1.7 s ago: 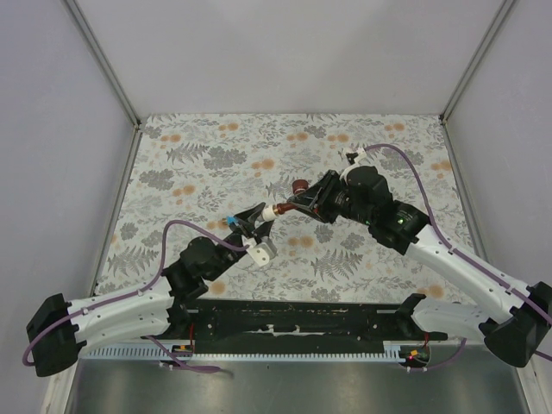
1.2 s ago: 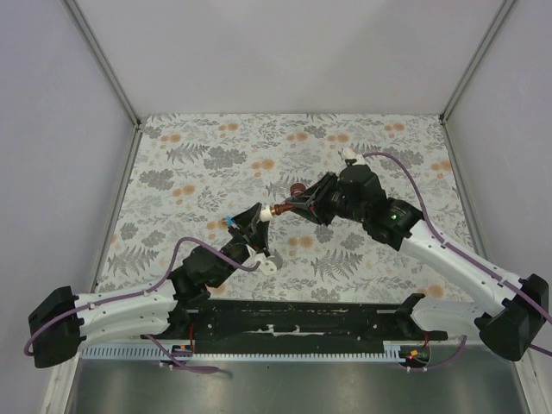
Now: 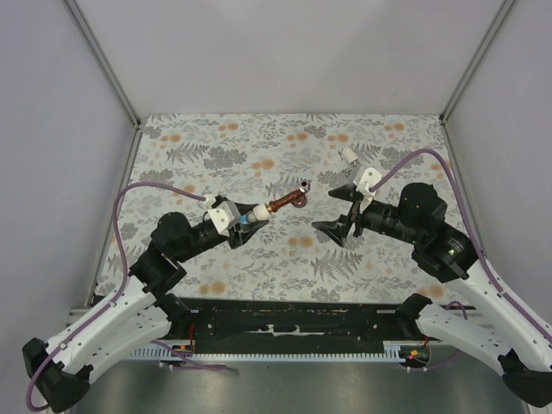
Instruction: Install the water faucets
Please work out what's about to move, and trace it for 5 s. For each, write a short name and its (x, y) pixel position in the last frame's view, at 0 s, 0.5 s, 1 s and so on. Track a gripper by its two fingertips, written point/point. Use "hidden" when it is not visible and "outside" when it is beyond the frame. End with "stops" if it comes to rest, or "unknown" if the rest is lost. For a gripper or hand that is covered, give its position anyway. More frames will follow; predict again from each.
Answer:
brown faucet: (290, 197) (299, 209) (305, 220) (297, 222) (293, 219) (296, 211) (297, 206) (294, 206) (289, 209) (281, 212) (273, 214)
white pipe elbow fitting: (260, 213) (265, 219) (268, 224) (260, 224) (257, 218) (265, 203) (267, 195) (264, 197) (261, 194) (253, 189) (238, 193)
robot's left gripper: (260, 207)/(267, 219) (271, 217)/(275, 231) (274, 218)/(277, 233) (266, 216)/(270, 231) (250, 196)/(267, 223) (235, 182)/(257, 184) (248, 196)/(265, 180) (261, 197)/(273, 180) (268, 191)/(271, 183) (256, 185)/(257, 185) (243, 186)/(247, 197)
robot's right gripper: (314, 222)/(329, 192) (312, 235)/(316, 202) (303, 230)/(303, 215) (292, 224)/(292, 218) (286, 216)/(289, 213) (297, 208)/(301, 204) (292, 201)/(296, 196) (290, 203)/(294, 198) (286, 210)/(290, 205) (276, 208)/(278, 205) (266, 209)/(266, 208)

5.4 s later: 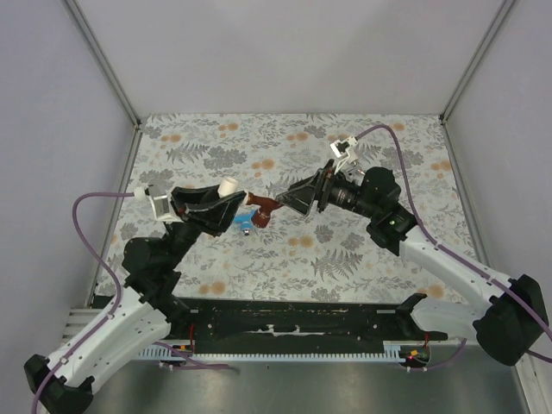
brown faucet: (264, 208) (259, 201) (254, 196) (255, 201) (257, 210) (270, 215) (278, 194) (287, 195) (291, 203) (292, 205) (287, 208)
white pipe elbow fitting: (232, 191) (234, 178) (232, 167) (235, 171) (237, 177) (245, 183) (246, 197) (255, 206) (259, 216) stops
robot's left gripper: (237, 181)/(244, 189) (228, 159)/(239, 161) (231, 164)/(243, 164) (234, 171)/(245, 170) (236, 172)/(247, 172) (248, 180)/(256, 186) (247, 197)/(247, 197) (232, 179)/(250, 190) (250, 208)/(261, 235) (269, 219)/(273, 236) (263, 210)/(269, 223)
robot's right gripper: (278, 196)/(290, 186) (282, 206)/(300, 180) (263, 213)/(279, 181) (251, 210)/(265, 185) (255, 204)/(261, 195) (269, 223)/(271, 211) (280, 198)/(280, 197) (291, 203)/(293, 200) (296, 213)/(298, 208) (296, 218)/(297, 213) (292, 210)/(295, 209)

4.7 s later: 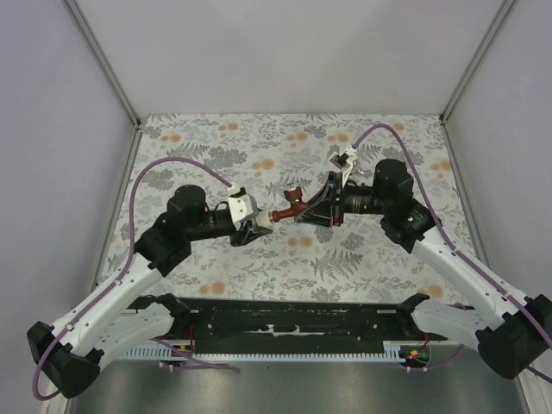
brown faucet: (292, 205) (282, 210) (281, 204) (294, 220) (300, 229) (297, 223) (282, 225) (279, 219) (283, 215) (295, 220) (301, 234)
white pipe elbow fitting: (261, 219) (256, 222) (252, 217) (263, 230) (266, 235) (265, 229) (252, 229) (249, 226) (254, 223) (264, 225) (268, 235)
robot's left gripper: (268, 216)/(272, 230) (255, 212)/(261, 224) (252, 209)/(260, 221) (271, 223)/(275, 237) (278, 230)/(281, 245) (274, 223)/(278, 237) (251, 218)/(257, 230) (249, 215)/(256, 226) (253, 212)/(261, 224) (268, 216)/(273, 230) (276, 231)/(279, 245)
robot's right gripper: (296, 217)/(297, 212) (287, 215)/(290, 217) (302, 199)/(315, 191) (316, 233)/(321, 201) (309, 242)/(307, 213) (296, 228)/(295, 219) (276, 221)/(280, 224) (291, 196)/(304, 205) (333, 182)/(359, 173) (328, 229)/(342, 195) (315, 241)/(318, 203)

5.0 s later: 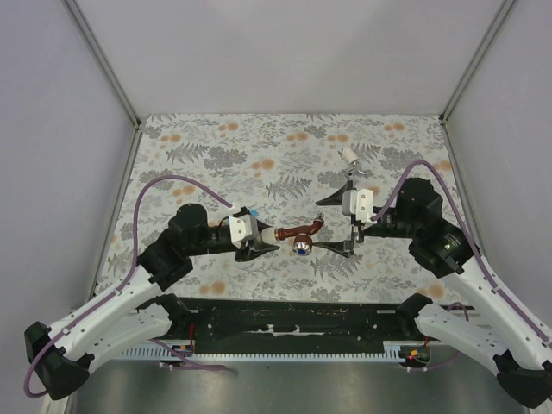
brown faucet: (301, 235) (298, 229) (284, 211) (276, 204) (292, 214) (302, 225) (303, 233) (285, 225) (282, 223) (295, 231) (302, 244)
white pipe elbow fitting: (268, 235) (265, 233) (257, 223) (250, 219) (263, 225) (270, 232) (271, 237) (255, 230) (251, 229) (265, 233) (271, 242)
robot's left gripper: (277, 231)/(279, 246) (277, 232)/(280, 246) (265, 216)/(270, 230) (249, 210)/(256, 222) (267, 217)/(273, 231) (283, 238)/(284, 253) (282, 238)/(283, 253) (257, 218)/(263, 231) (250, 218)/(256, 230) (267, 221)/(272, 235) (277, 238)/(279, 252)
robot's right gripper: (314, 242)/(316, 204) (303, 244)/(303, 215) (291, 224)/(293, 217) (282, 217)/(292, 216) (320, 240)/(332, 205) (316, 249)/(320, 211) (303, 242)/(303, 227) (281, 220)/(285, 219) (287, 198)/(302, 204) (326, 223)/(341, 191) (321, 247)/(325, 209)

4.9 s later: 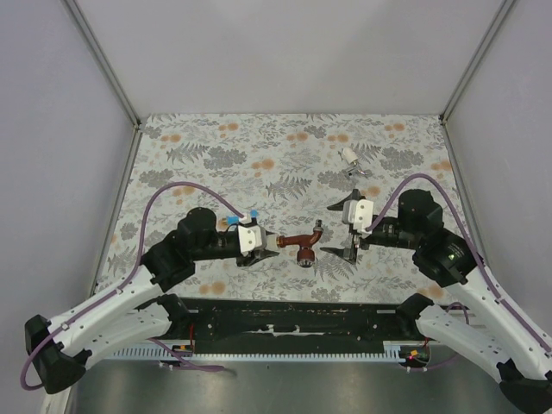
brown faucet: (302, 243) (303, 245) (291, 233) (277, 212) (288, 215) (304, 242) (304, 246) (289, 230) (283, 228) (286, 224) (292, 230)
white pipe elbow fitting: (271, 241) (272, 244) (264, 239) (253, 227) (259, 229) (270, 247) (271, 248) (259, 236) (255, 234) (257, 231) (264, 235)
robot's left gripper: (276, 237)/(279, 252) (279, 240)/(281, 255) (271, 235)/(274, 249) (252, 217)/(258, 230) (258, 220)/(264, 233) (280, 243)/(280, 258) (282, 247)/(281, 262) (265, 223)/(270, 237) (251, 222)/(256, 233) (256, 221)/(262, 233) (265, 227)/(270, 240)
robot's right gripper: (321, 247)/(327, 209) (313, 255)/(314, 217) (299, 241)/(300, 233) (283, 224)/(288, 224) (309, 230)/(324, 204) (320, 255)/(328, 216) (306, 258)/(305, 227) (288, 229)/(291, 225) (280, 225)/(284, 229) (302, 206)/(320, 203) (327, 233)/(342, 201)

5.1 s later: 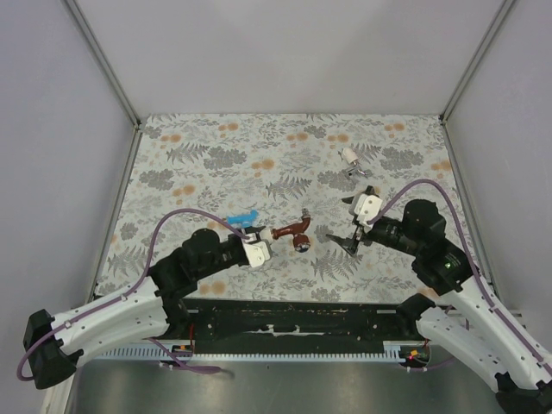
brown faucet: (293, 231) (297, 238) (299, 241) (291, 233) (286, 225) (285, 219) (294, 231) (299, 242) (298, 241) (289, 228) (288, 238)
white pipe elbow fitting: (265, 235) (269, 241) (270, 243) (263, 240) (258, 238) (256, 234) (265, 240) (268, 246) (268, 246) (259, 233) (259, 240)
robot's left gripper: (266, 228)/(271, 241) (271, 234)/(275, 247) (274, 236)/(277, 250) (269, 234)/(273, 248) (258, 227)/(263, 240) (257, 223)/(264, 236) (269, 230)/(273, 245) (275, 238)/(278, 252) (275, 238)/(278, 253) (262, 222)/(268, 235) (257, 224)/(262, 236)
robot's right gripper: (327, 234)/(341, 201) (316, 237)/(322, 202) (304, 248)/(306, 215) (295, 239)/(296, 230) (284, 225)/(287, 225) (297, 211)/(315, 201) (325, 239)/(339, 206) (311, 245)/(316, 209) (300, 249)/(300, 228) (287, 227)/(290, 226) (284, 222)/(293, 227)

